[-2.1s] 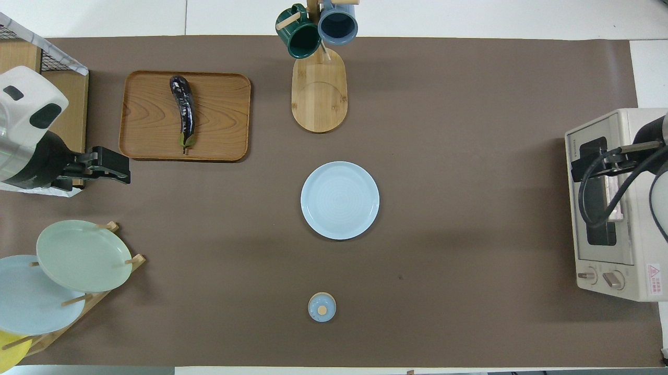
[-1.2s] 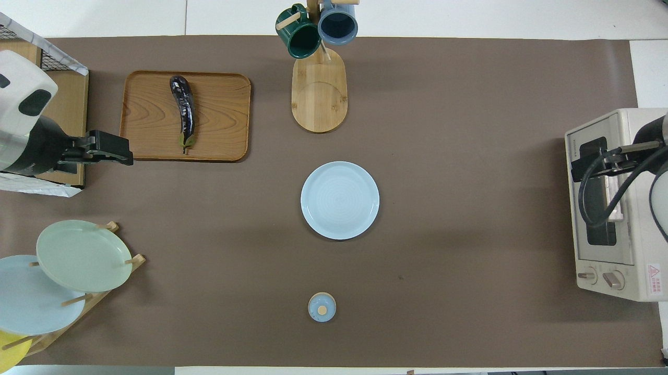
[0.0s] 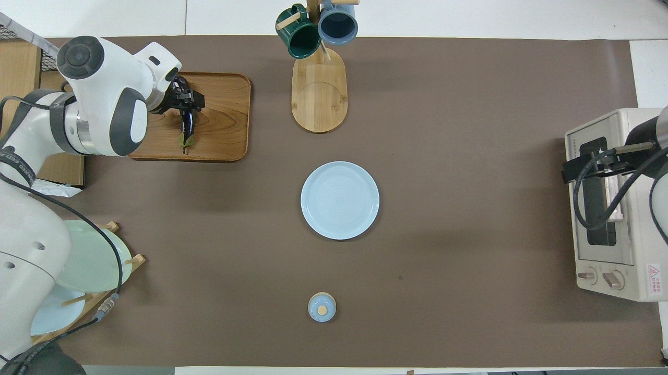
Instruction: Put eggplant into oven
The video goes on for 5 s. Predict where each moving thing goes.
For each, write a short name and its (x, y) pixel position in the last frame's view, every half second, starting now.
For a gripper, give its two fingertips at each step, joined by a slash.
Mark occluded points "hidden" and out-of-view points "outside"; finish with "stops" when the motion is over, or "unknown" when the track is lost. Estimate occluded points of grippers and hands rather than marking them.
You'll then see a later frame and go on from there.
dark purple eggplant: (185, 113) (185, 112) (188, 112) (238, 151) (316, 195) (332, 198) stops
robot's left gripper: (195, 105)/(160, 109) (193, 111)/(174, 113) (185, 104)/(173, 106) (246, 148)/(232, 151) (327, 191)/(314, 194) (342, 194)/(330, 197) (344, 193)/(328, 196) (332, 169)/(294, 180) (243, 130)/(201, 143) (153, 141)/(106, 148) (135, 158)/(85, 162)
robot's right gripper: (622, 168)/(567, 176) (622, 168)/(567, 176) (621, 167)/(567, 175) (621, 167)/(566, 175) (620, 168)/(566, 176) (619, 169)/(565, 177) (619, 169)/(565, 177) (618, 170)/(564, 178) (592, 168)/(546, 178) (605, 186)/(602, 187) (614, 189)/(613, 189)

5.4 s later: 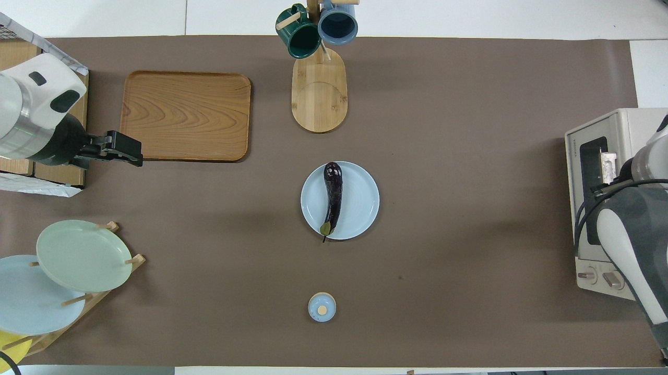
dark purple eggplant: (333, 199) (333, 199) (333, 199) (333, 199) (333, 199) (333, 199) (333, 199) (333, 199) (334, 201) (366, 193) hidden
light blue plate: (340, 200) (340, 200) (340, 200) (340, 200) (340, 200) (340, 200) (340, 200) (340, 200) (343, 203) (371, 196) hidden
oven door with glass window: (601, 190) (572, 192) (554, 193) (543, 195) stops
robot's left gripper: (134, 159)/(84, 162) (123, 164)/(69, 166) (126, 179)/(73, 181) (115, 180)/(59, 182) stops
robot's right gripper: (611, 189)/(610, 189) (548, 187)/(548, 187) (512, 188)/(512, 188) (501, 190)/(500, 190) (455, 193)/(455, 193) (381, 188)/(360, 192) (308, 198)/(291, 200) (312, 204)/(299, 205) (313, 213)/(302, 214) (331, 205)/(330, 206) (448, 172)/(447, 173)

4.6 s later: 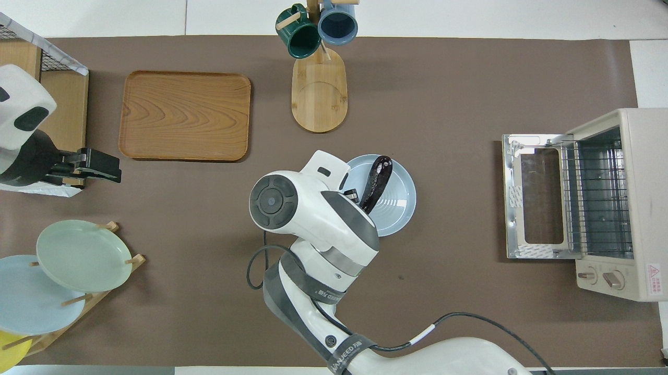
dark purple eggplant: (372, 192) hidden hidden hidden hidden hidden hidden hidden (587, 190) stops
light blue plate: (376, 195) hidden hidden (605, 190) (605, 192) hidden hidden (596, 198) stops
robot's right gripper: (336, 204)/(335, 204) (464, 174)/(463, 175) (541, 199)/(539, 199) (575, 197)/(574, 197) (575, 203)/(570, 204) (574, 197)/(557, 202) (518, 183)/(518, 183) (504, 185)/(504, 185) (497, 186)/(497, 186) (493, 188)/(493, 188) (500, 189)/(500, 189)

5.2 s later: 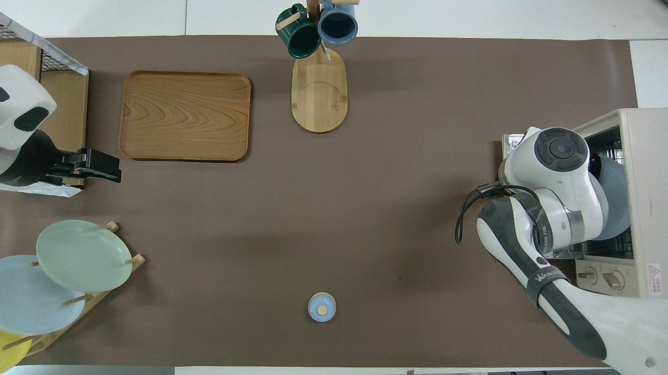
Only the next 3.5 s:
light blue plate: (596, 198) (601, 198) (610, 198) (619, 198) stops
oven door with glass window: (541, 196) (550, 194) (572, 192) (594, 190) (601, 190) stops
robot's right gripper: (500, 189)/(500, 189) (522, 179)/(522, 180) (586, 174)/(586, 175) (616, 184)/(615, 185) (616, 165)/(596, 172) (618, 158)/(566, 173) (614, 161)/(561, 173) (634, 167)/(577, 174)

